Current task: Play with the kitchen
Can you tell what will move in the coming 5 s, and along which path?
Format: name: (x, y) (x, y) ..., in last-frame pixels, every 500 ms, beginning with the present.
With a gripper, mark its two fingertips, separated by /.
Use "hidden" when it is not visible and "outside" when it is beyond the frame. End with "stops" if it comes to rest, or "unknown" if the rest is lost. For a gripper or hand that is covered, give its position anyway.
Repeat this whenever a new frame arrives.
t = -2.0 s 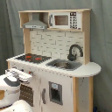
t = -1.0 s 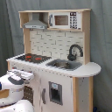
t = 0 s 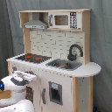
white robot gripper: (27, 72)/(34, 74) (28, 72)/(33, 75) (28, 72)/(33, 75) (28, 72)/(33, 75) (29, 71)/(32, 75) (29, 71)/(32, 76) (29, 71)/(32, 76) (29, 69)/(32, 77) (28, 68)/(33, 79) (24, 71)/(29, 82) (21, 73)/(25, 85)

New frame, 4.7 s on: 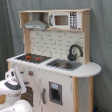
white oven door with window: (25, 95) (25, 95) (25, 95) (25, 95) (25, 95) (25, 95) (25, 95) (25, 95) (24, 96) (22, 96) (20, 97)
white robot gripper: (23, 72)/(27, 83) (20, 74)/(23, 85) (17, 75)/(19, 87) (20, 76)/(21, 89) (23, 78)/(23, 91) (25, 79)/(25, 92) (27, 79)/(26, 90) (27, 80)/(27, 86) (26, 83)/(26, 85) (22, 84)/(22, 86) (19, 85)/(19, 87)

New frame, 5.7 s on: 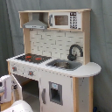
white oven door with window: (17, 97) (15, 97) (14, 97) stops
white robot gripper: (16, 86)/(16, 88) (13, 87)/(13, 89) (12, 87)/(12, 89) (10, 85)/(10, 91) (9, 83)/(9, 92) (6, 80)/(7, 92) (2, 73)/(5, 86) (1, 67)/(5, 80) (1, 63)/(4, 76) (0, 60)/(4, 74) (0, 58)/(4, 72)

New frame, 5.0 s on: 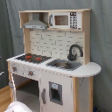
white robot gripper: (0, 58)/(4, 72) (2, 56)/(5, 71) (4, 56)/(7, 70) (7, 57)/(10, 71) (10, 58)/(12, 72) (13, 60)/(14, 73) (16, 62)/(16, 74) (19, 64)/(18, 75) (22, 66)/(21, 76) (25, 68)/(24, 77) (24, 70)/(23, 79)

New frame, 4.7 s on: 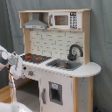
white robot gripper: (25, 68)/(24, 77) (23, 71)/(23, 80) (23, 73)/(23, 81) (21, 75)/(24, 83) (20, 77)/(24, 85) (21, 79)/(27, 85) (19, 80)/(27, 86) (20, 81)/(28, 87) (19, 82)/(26, 88) (17, 83)/(24, 90) (15, 84)/(21, 92)

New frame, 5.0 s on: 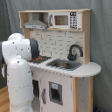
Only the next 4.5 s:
white oven door with window: hidden hidden hidden (11, 97) (8, 96) (5, 96) (3, 95) stops
white robot gripper: (15, 84)/(21, 92) (14, 85)/(18, 93) (12, 85)/(15, 94) (11, 85)/(13, 95) (8, 86)/(9, 96) (6, 86)/(6, 96) (5, 85)/(5, 95) (5, 85)/(5, 95) (5, 86)/(6, 96) (6, 86)/(7, 96)

